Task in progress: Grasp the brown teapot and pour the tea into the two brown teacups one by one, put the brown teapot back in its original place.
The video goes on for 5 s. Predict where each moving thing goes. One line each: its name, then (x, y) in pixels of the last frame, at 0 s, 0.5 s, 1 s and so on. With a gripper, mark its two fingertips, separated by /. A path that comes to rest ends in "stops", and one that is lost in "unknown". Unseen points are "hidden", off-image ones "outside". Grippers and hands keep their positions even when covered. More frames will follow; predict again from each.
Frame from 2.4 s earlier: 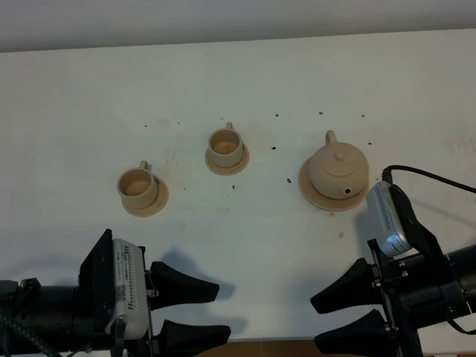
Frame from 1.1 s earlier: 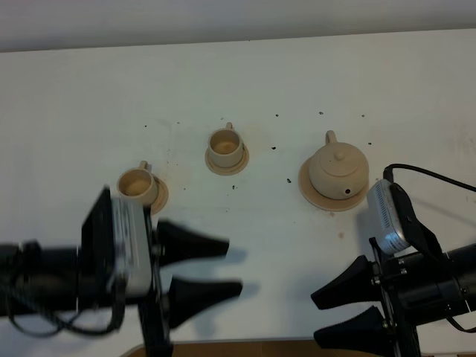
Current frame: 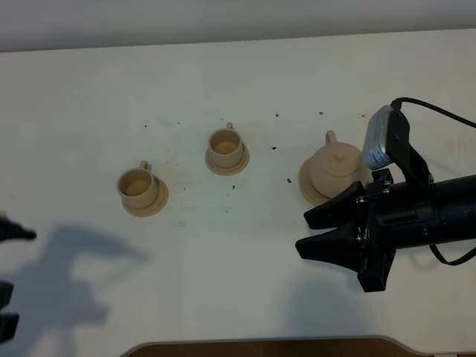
brown teapot: (338, 169) (338, 169) (338, 169) (338, 169) (338, 169) (338, 169) (338, 169) (338, 169) (340, 168) (347, 166) (349, 165)
large round brown saucer: (333, 181) (333, 181) (333, 181) (333, 181) (333, 181) (333, 181) (333, 181) (333, 181) (335, 179) (342, 176) (343, 174)
left gripper: (13, 292)/(18, 324) (1, 294)/(10, 320) outside outside outside outside outside outside outside outside outside
right gripper: (298, 249)/(306, 220) (297, 250)/(305, 221) (295, 249)/(303, 220) (292, 227)/(303, 202) (295, 185)/(313, 165) (299, 144)/(324, 129) (303, 113)/(334, 101) (312, 136)/(341, 120) (331, 136)/(359, 118) (356, 138)/(386, 123) (365, 137)/(396, 121)

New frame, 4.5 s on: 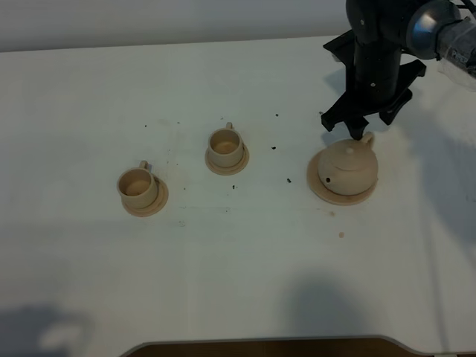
brown teapot: (347, 166) (349, 165) (350, 165) (351, 166) (352, 166) (353, 167) (354, 171) (356, 174) (356, 175) (354, 177) (348, 180)
large round brown saucer: (342, 176) (343, 174) (343, 174) (344, 174) (345, 175) (346, 175) (348, 178) (351, 180) (353, 181) (353, 184) (349, 187)
right gripper: (357, 138)/(388, 123) (365, 137)/(396, 121) (372, 137)/(400, 118) (378, 140)/(407, 121) (385, 143)/(413, 124) (389, 147)/(418, 129) (388, 159)/(418, 145) (393, 175)/(423, 161) (400, 192)/(430, 176) (392, 204)/(424, 186) (377, 211)/(409, 195)

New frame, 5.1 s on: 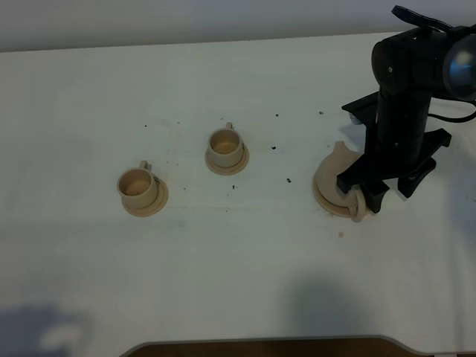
brown teapot: (347, 181) (347, 181) (347, 181) (347, 181) (347, 181) (347, 181) (347, 181) (346, 178) (346, 174) (342, 165) (317, 136)
right gripper: (375, 212)/(407, 196) (390, 198)/(425, 182) (361, 193)/(397, 179) (351, 204)/(387, 191) (350, 213)/(384, 200) (353, 213)/(383, 201) (357, 213)/(382, 202) (361, 208)/(380, 199) (364, 201)/(378, 195) (363, 191)/(374, 185) (343, 161)/(352, 154)

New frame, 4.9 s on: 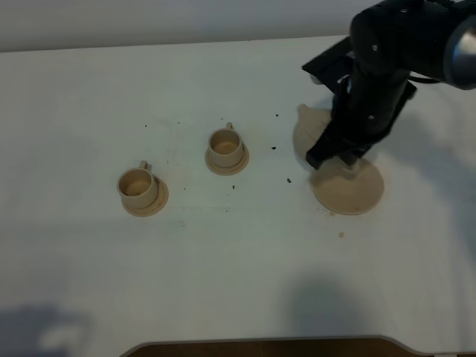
brown teapot: (324, 138) (280, 124) (272, 127) (270, 131) (267, 129) (265, 123) (262, 119) (260, 116) (258, 112) (256, 110) (253, 109)
right gripper: (349, 164)/(358, 158) (315, 144)/(322, 138) (308, 139)/(313, 133) (306, 135)/(310, 128) (303, 125)/(306, 119) (301, 114)/(303, 108) (298, 106)/(297, 99) (295, 97)/(292, 90) (293, 89)/(288, 82) (291, 84)/(285, 78) (289, 79)/(282, 73)

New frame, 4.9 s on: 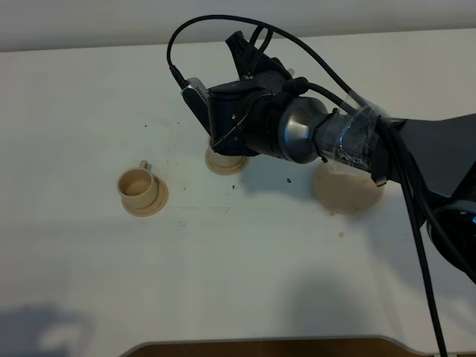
brown teapot: (253, 109) (252, 107) (250, 105) (250, 105) (253, 110) (257, 116) (265, 118) (264, 136) (260, 153) (208, 149) (180, 155)
right gripper: (289, 80)/(283, 74) (287, 74)/(280, 68) (285, 68)/(278, 63) (284, 67)/(277, 63) (288, 81)/(283, 75) (292, 95)/(288, 88) (300, 114)/(301, 107) (296, 149)/(303, 142) (289, 170)/(297, 163) (243, 160)/(249, 153) (217, 153)/(219, 146)

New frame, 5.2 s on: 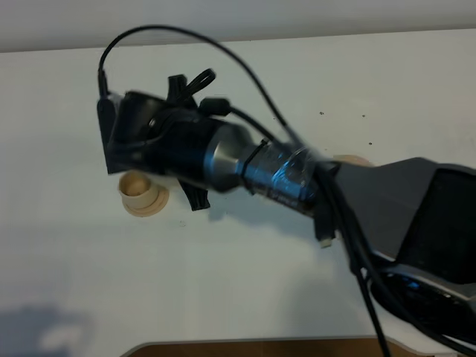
brown teapot: (175, 159) (173, 161) (170, 157) (166, 160) (164, 156) (162, 153) (160, 149) (157, 146) (155, 144) (153, 143) (151, 141)
right gripper: (211, 152)/(212, 144) (207, 141)/(204, 134) (205, 132)/(199, 125) (198, 134)/(192, 127) (193, 127)/(185, 121) (189, 121)/(181, 115) (185, 115)/(176, 110) (180, 110)/(171, 105) (176, 107)/(167, 102) (174, 106)/(165, 101) (170, 103)/(161, 99)

